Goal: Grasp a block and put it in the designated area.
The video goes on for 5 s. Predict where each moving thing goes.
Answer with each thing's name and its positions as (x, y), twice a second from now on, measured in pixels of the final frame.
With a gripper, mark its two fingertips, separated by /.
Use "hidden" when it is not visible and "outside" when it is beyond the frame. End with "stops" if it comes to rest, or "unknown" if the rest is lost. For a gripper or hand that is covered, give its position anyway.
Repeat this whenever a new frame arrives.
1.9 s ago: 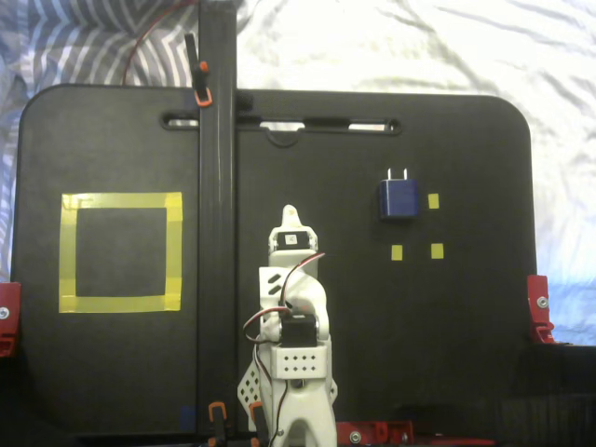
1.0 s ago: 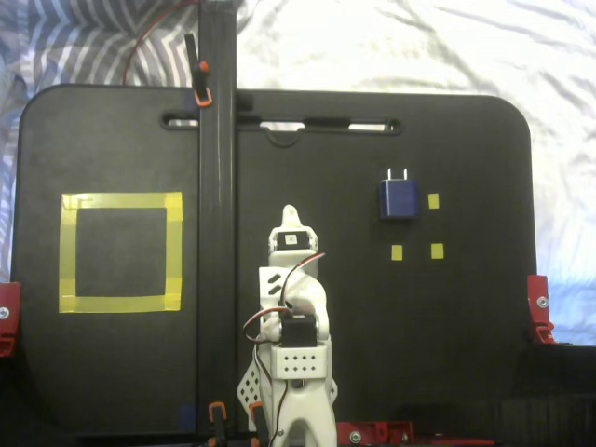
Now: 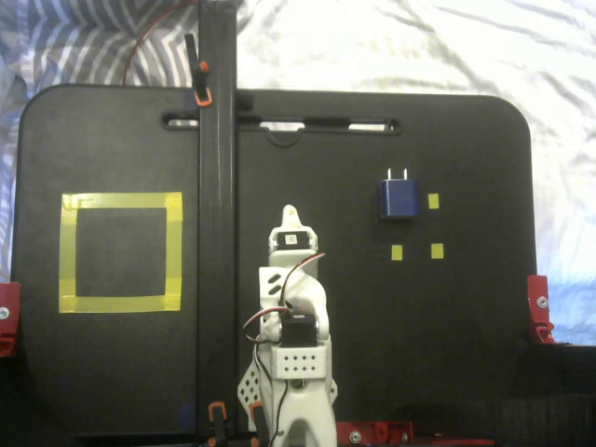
white robot gripper: (289, 206)/(290, 210) (289, 206)/(290, 210) (289, 206)/(290, 210) (289, 205)/(290, 210) (300, 191)/(302, 196) (319, 190)/(322, 194) (338, 190)/(342, 193) (387, 189)/(393, 191) (413, 194)/(418, 195) (406, 195)/(423, 197) (366, 192)/(422, 197)

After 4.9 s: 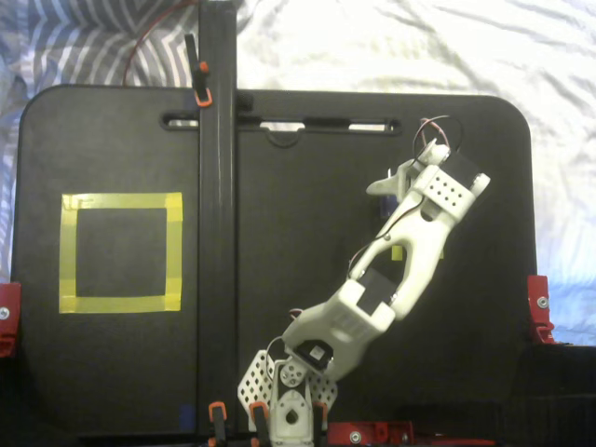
blue plug charger: (399, 197) (399, 197) (399, 197) (400, 197) (400, 197) (397, 191) (383, 186) (338, 169) hidden hidden hidden
white robot gripper: (367, 191)/(423, 197) (363, 196)/(421, 198) (360, 199)/(419, 200) (368, 200)/(419, 200) (374, 201)/(419, 200) (370, 196)/(416, 196) (357, 189)/(403, 192) (311, 163)/(359, 176) (236, 170)/(284, 168) (174, 207)/(219, 188) (131, 240)/(173, 220)

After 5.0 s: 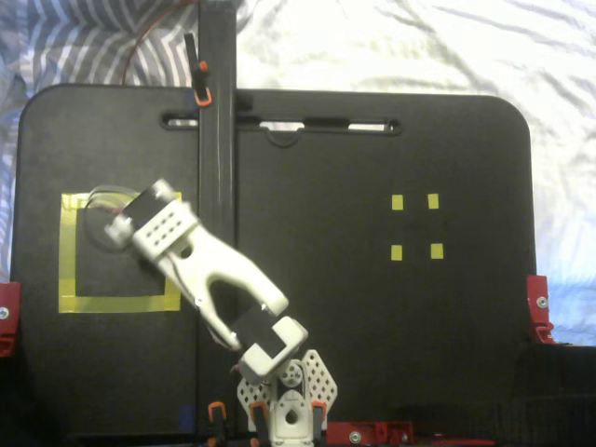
white robot gripper: (131, 240)/(173, 220) (115, 258)/(156, 242) (112, 256)/(154, 248) (111, 255)/(152, 249) (102, 261)/(152, 249) (97, 260)/(152, 243) (99, 248)/(152, 232) (115, 242)/(151, 229) (131, 235)/(150, 226) (163, 211)/(170, 207) (212, 153)/(218, 152)

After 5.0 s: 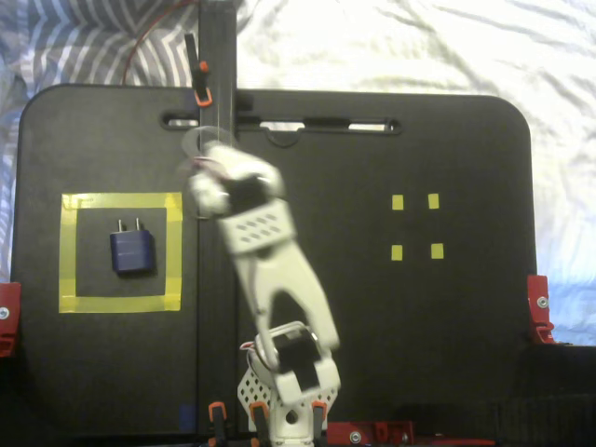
white robot gripper: (212, 153)/(218, 152) (253, 134)/(258, 136) (279, 124)/(282, 128) (286, 140)/(287, 145) (284, 162)/(285, 167) (282, 173)/(283, 178) (282, 189)/(283, 194) (283, 202)/(284, 207) (285, 207)/(286, 211) stops

